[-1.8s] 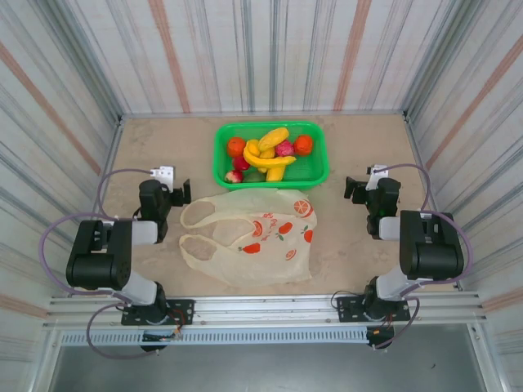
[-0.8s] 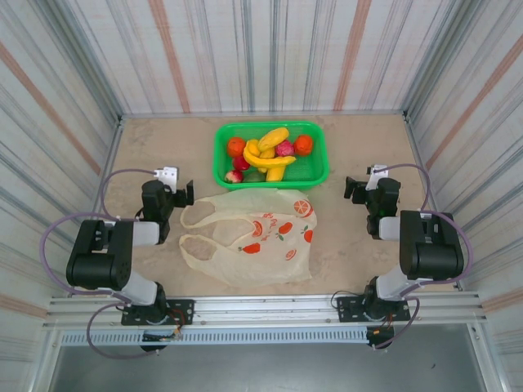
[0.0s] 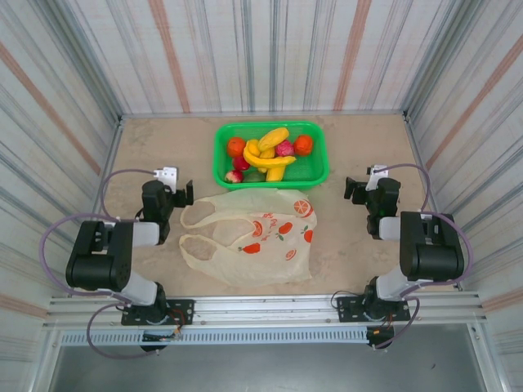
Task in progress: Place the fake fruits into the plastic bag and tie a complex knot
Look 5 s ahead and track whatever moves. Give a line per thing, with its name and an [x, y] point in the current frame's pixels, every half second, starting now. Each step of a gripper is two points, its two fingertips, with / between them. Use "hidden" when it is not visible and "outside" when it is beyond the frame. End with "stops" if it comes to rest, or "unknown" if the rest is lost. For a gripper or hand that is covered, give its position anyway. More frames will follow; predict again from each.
plastic bag with orange print: [255, 236] [255, 236] [255, 236] [255, 236] [255, 236] [255, 236] [256, 235] [263, 230] [274, 221] [273, 221] [283, 220]
green plastic basket: [270, 155] [270, 155] [270, 155] [270, 155] [266, 149] [265, 146] [263, 143] stops
yellow banana: [266, 160] [266, 160] [266, 160] [266, 160] [263, 155] [261, 152] [259, 148] stops
yellow lemon: [253, 148] [253, 148] [253, 148] [253, 148] [249, 143] [247, 140] [245, 137] stops
robot's left gripper: [164, 180]/[191, 182] [172, 148]/[205, 156] [173, 193]/[204, 198] [173, 206]/[203, 211] [170, 203]/[201, 209] [168, 202]/[199, 208] [170, 201]/[201, 207] [169, 201]/[200, 207] [183, 203]/[210, 213] [163, 200]/[193, 206] [165, 200]/[195, 207]
robot's right gripper: [347, 178]/[374, 180] [338, 152]/[370, 150] [310, 187]/[339, 184] [300, 208]/[322, 211] [288, 176]/[302, 178] [281, 186]/[301, 185] [300, 230]/[315, 233] [314, 191]/[321, 192] [304, 167]/[319, 164] [242, 241]/[262, 228] [263, 247]/[264, 247]

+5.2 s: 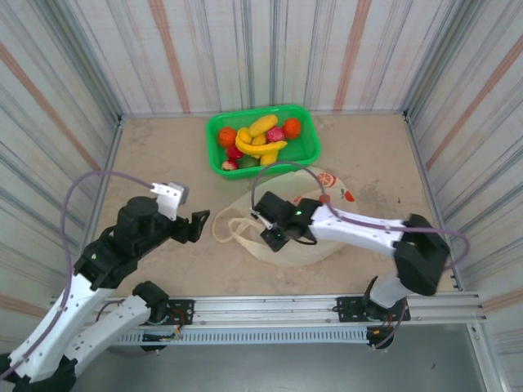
plastic bag with orange print: [291, 219] [308, 212] [312, 211] [319, 209] [310, 213] [297, 217] [284, 221] [274, 226] [265, 231] [251, 233] [230, 231]
green plastic basket: [262, 142] [262, 142] [262, 142] [262, 142] [262, 142] [262, 142] [262, 142] [262, 142] [262, 142] [267, 144] [278, 148]
yellow banana: [258, 147] [258, 147] [258, 147] [258, 147] [258, 147] [258, 147] [258, 147] [258, 147] [258, 147] [263, 149] [275, 155]
yellow lemon: [244, 136] [244, 136] [244, 136] [244, 136] [244, 136] [244, 136] [244, 136] [244, 136] [244, 136] [249, 137] [260, 142]
robot's left gripper: [182, 202]/[208, 213] [216, 221]/[233, 238] [245, 256]/[251, 278] [253, 264]/[259, 281] [253, 272]/[255, 280] [252, 253]/[252, 253] [239, 219]/[239, 219] [218, 191]/[218, 191] [220, 191]/[220, 191] [214, 192]/[214, 192] [200, 191]/[200, 191]
robot's right gripper: [272, 236]/[272, 236] [294, 229]/[294, 229] [300, 233]/[300, 233] [304, 229]/[304, 229] [307, 230]/[307, 230] [308, 228]/[308, 228] [303, 229]/[305, 216] [295, 189]/[303, 179] [295, 139]/[297, 139] [311, 157]/[311, 157] [313, 146]/[330, 145]

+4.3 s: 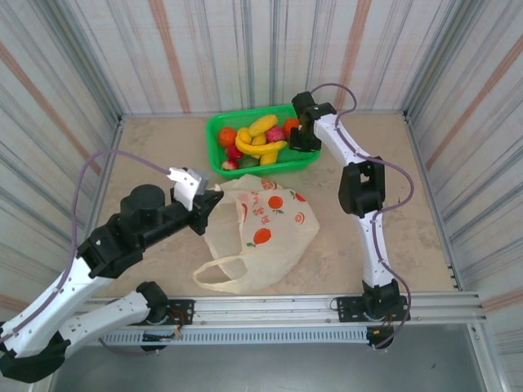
plastic bag with orange print: [259, 234] [238, 232] [217, 230] [200, 225] [196, 209] [193, 194] [191, 188] stops
green plastic basket: [262, 142] [273, 146] [284, 150] [293, 154] stops
yellow banana: [258, 147] [270, 153] [282, 158] [292, 162] [297, 161] [303, 159] [305, 158] [305, 158] [305, 158] [306, 158] [311, 145]
yellow lemon: [244, 136] [255, 140] [267, 144] [275, 148] stops
robot's left gripper: [222, 194]/[222, 194] [205, 192]/[205, 192] [189, 179]/[189, 179] [130, 149]/[130, 149] [121, 140]/[121, 140] [176, 148]/[176, 148] [194, 157]/[194, 157] [195, 165]/[195, 165] stops
robot's right gripper: [300, 149]/[300, 149] [335, 161]/[340, 161] [273, 149]/[293, 141] [268, 157]/[288, 148] [271, 164]/[285, 158] [284, 152]/[292, 150] [289, 124]/[303, 123] [290, 163]/[304, 150] [292, 157]/[302, 144] [292, 152]/[297, 148] [295, 132]/[301, 130]

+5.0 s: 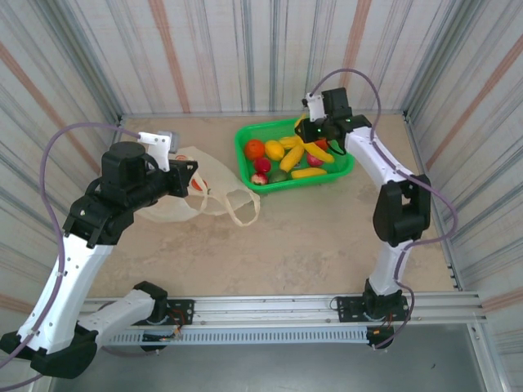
plastic bag with orange print: [192, 188] [192, 188] [191, 188] [191, 189] [190, 189] [186, 188] [188, 179] [193, 172] [195, 180] stops
yellow banana: [311, 145] [272, 151] [233, 158] [199, 167] [192, 188] [193, 189] [194, 186] [196, 187] [198, 190] stops
robot's left gripper: [196, 165]/[196, 165] [191, 166]/[191, 166] [185, 171]/[185, 171] [177, 171]/[177, 171] [176, 167]/[176, 167] [164, 155]/[164, 155] [160, 160]/[160, 160] [163, 169]/[163, 169] [164, 170]/[164, 170] [169, 170]/[169, 170] [172, 169]/[172, 169]
robot's right gripper: [295, 131]/[301, 130] [263, 122]/[267, 121] [221, 129]/[222, 131] [206, 148]/[206, 150] [188, 180]/[189, 180] [192, 202]/[195, 196] [199, 193]/[202, 186] [201, 189]/[209, 172] [206, 189]/[212, 176] [203, 179]/[212, 165] [297, 146]/[302, 147]

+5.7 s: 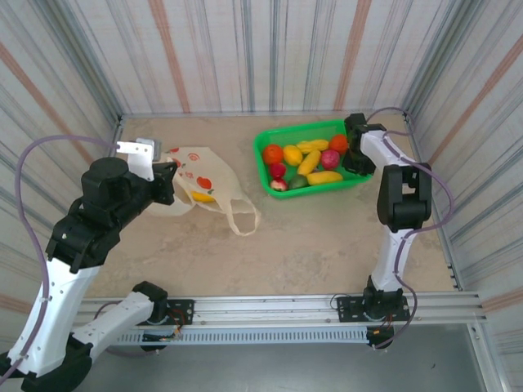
plastic bag with orange print: [199, 185] [200, 189] [201, 189] [207, 193] [212, 197] [228, 206] [259, 222] [260, 213] [256, 202] [255, 196] [240, 184]
green plastic basket: [313, 158] [356, 173] stops
yellow banana: [201, 195] [200, 198] [202, 198] [213, 203] [223, 208] [236, 218] [252, 236] [254, 229] [255, 216] [252, 209] [244, 198]
yellow lemon: [293, 155] [334, 171] stops
robot's left gripper: [175, 165]/[175, 165] [187, 164]/[187, 164] [183, 166]/[183, 166] [181, 167]/[181, 167] [178, 162]/[178, 162] [160, 148]/[160, 148] [206, 146]/[206, 146] [216, 133]/[216, 133] [229, 138]/[233, 133] [219, 131]/[219, 131] [202, 129]/[202, 129]
robot's right gripper: [358, 172]/[362, 173] [372, 169]/[386, 173] [235, 215]/[249, 205] [237, 237]/[249, 227] [246, 228]/[246, 228] [261, 155]/[261, 155] [282, 153]/[282, 153] [283, 137]/[283, 137] [282, 134]/[282, 134] [296, 133]/[296, 133] [302, 131]/[302, 131]

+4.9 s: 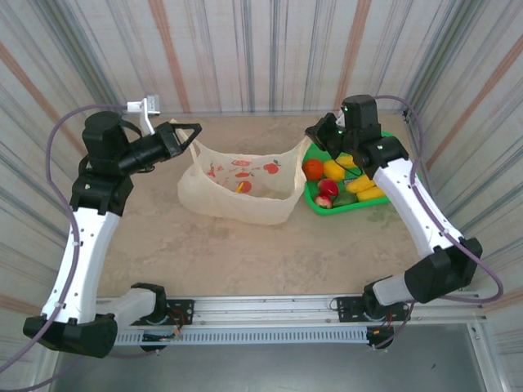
plastic bag with orange print: [241, 185] [238, 182] [237, 182] [237, 181] [237, 181] [236, 180] [235, 179] [231, 180] [227, 182] [226, 184] [226, 189]
yellow lemon: [334, 171] [334, 171] [334, 171] [334, 171] [329, 162] [317, 142] [306, 121] [272, 129] [234, 156] [231, 179] [229, 199]
robot's left gripper: [199, 128]/[199, 128] [207, 124]/[207, 124] [199, 113]/[199, 113] [198, 114]/[198, 114] [198, 112]/[198, 112] [201, 113]/[201, 113] [201, 112]/[201, 112] [200, 113]/[200, 113] [200, 114]/[200, 114] [198, 118]/[198, 118] [199, 128]/[199, 128]
robot's right gripper: [307, 131]/[307, 131] [282, 118]/[297, 130] [324, 115]/[336, 127] [328, 164]/[351, 170] [323, 169]/[344, 172] [328, 168]/[343, 171] [324, 113]/[342, 115] [236, 132]/[253, 123] [224, 156]/[240, 149] [228, 179]/[243, 172] [234, 163]/[252, 156]

